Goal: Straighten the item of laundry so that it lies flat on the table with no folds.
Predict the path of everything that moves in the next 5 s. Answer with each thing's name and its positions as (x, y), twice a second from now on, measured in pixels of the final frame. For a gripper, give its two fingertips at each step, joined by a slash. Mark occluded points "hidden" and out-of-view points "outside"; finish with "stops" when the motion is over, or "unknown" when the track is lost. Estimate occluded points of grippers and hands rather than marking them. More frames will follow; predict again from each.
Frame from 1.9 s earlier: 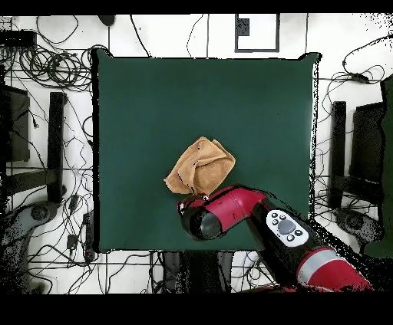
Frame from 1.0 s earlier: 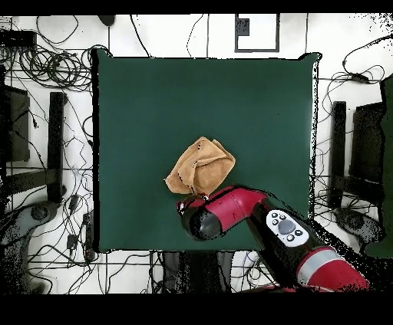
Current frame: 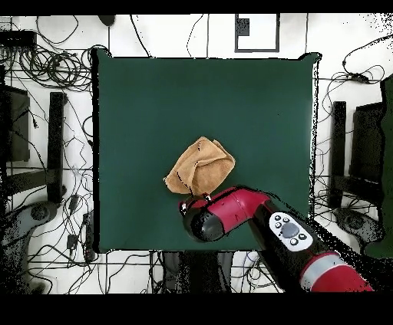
tan towel: (200, 168) (200, 168) (200, 168) (198, 170) (196, 173) (198, 172) (203, 169) (204, 167) (204, 166) (205, 164) (209, 159)
gripper: (194, 197)/(194, 197) (196, 195)/(196, 195) (192, 195)/(192, 195) (190, 196)/(190, 196) (186, 201)/(186, 201) (201, 199)/(201, 199) (222, 192)/(222, 192) (228, 178)/(228, 178) (229, 168)/(229, 168) (232, 158)/(232, 158) (240, 149)/(240, 149)

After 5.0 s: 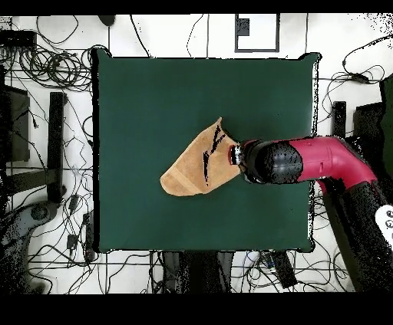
tan towel: (209, 159) (227, 140) (235, 124) (238, 119) (239, 115) (239, 115) (240, 115) (238, 122) (220, 141) (205, 160) (212, 168)
gripper: (239, 149)/(239, 149) (258, 134)/(258, 134) (268, 114)/(268, 114) (271, 104)/(271, 104) (268, 92)/(268, 92) (265, 84)/(265, 84) (269, 93)/(269, 93) (269, 120)/(269, 120) (239, 155)/(239, 155) (214, 183)/(214, 183) (225, 190)/(225, 190)

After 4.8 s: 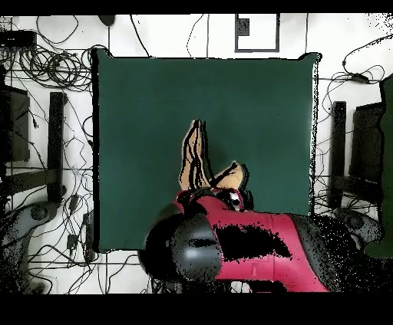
tan towel: (207, 169) (219, 167) (236, 162) (243, 155) (243, 149) (245, 142) (250, 130) (255, 118) (256, 110) (257, 106) (259, 104)
gripper: (221, 189)/(221, 189) (237, 186)/(237, 186) (270, 159)/(270, 159) (279, 136)/(279, 136) (279, 126)/(279, 126) (278, 116)/(278, 116) (287, 104)/(287, 104) (294, 90)/(294, 90) (298, 78)/(298, 78) (297, 68)/(297, 68) (295, 75)/(295, 75)

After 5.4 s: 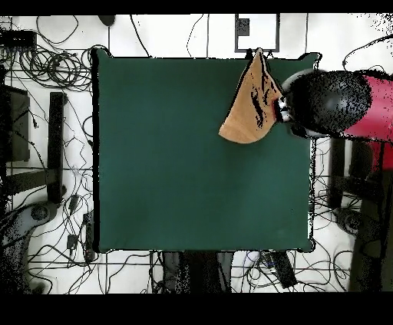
tan towel: (261, 103) (244, 121) (235, 130) (257, 123) (287, 113) (281, 98) (278, 92) (284, 64) (311, 36) (302, 33) (285, 36)
gripper: (288, 110)/(288, 110) (254, 136)/(254, 136) (256, 153)/(256, 153) (281, 148)/(281, 148) (312, 115)/(312, 115) (311, 89)/(311, 89) (303, 78)/(303, 78) (341, 43)/(341, 43) (353, 16)/(353, 16) (352, 6)/(352, 6) (334, 11)/(334, 11)

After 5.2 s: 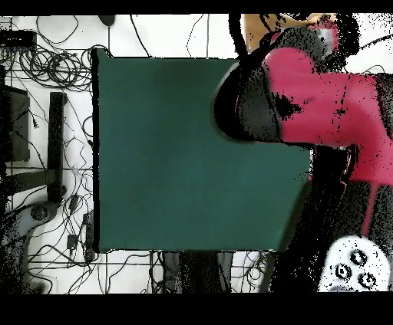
tan towel: (278, 37) (244, 40) (294, 50) (285, 51) (313, 52) (317, 48) (271, 38) (247, 44) (257, 50) (268, 52) (268, 57)
gripper: (318, 14)/(318, 14) (302, 27)/(302, 27) (333, 42)/(333, 42) (345, 42)/(345, 42) (383, 38)/(383, 38) (367, 29)/(367, 29) (303, 16)/(303, 16) (283, 34)/(283, 34) (292, 46)/(292, 46) (309, 43)/(309, 43) (306, 49)/(306, 49)

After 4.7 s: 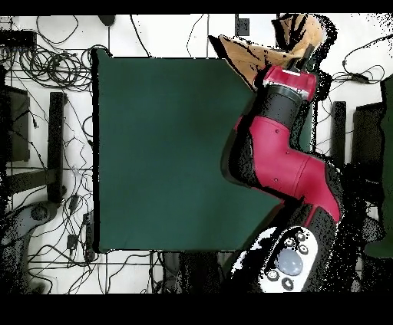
tan towel: (272, 52) (266, 61) (269, 78) (261, 93) (251, 103) (255, 107) (278, 109) (282, 107) (286, 96) (290, 84) (290, 78)
gripper: (308, 43)/(308, 43) (303, 57)/(303, 57) (302, 77)/(302, 77) (290, 96)/(290, 96) (278, 108)/(278, 108) (293, 113)/(293, 113) (319, 115)/(319, 115) (315, 109)/(315, 109) (326, 93)/(326, 93) (332, 76)/(332, 76) (336, 52)/(336, 52)

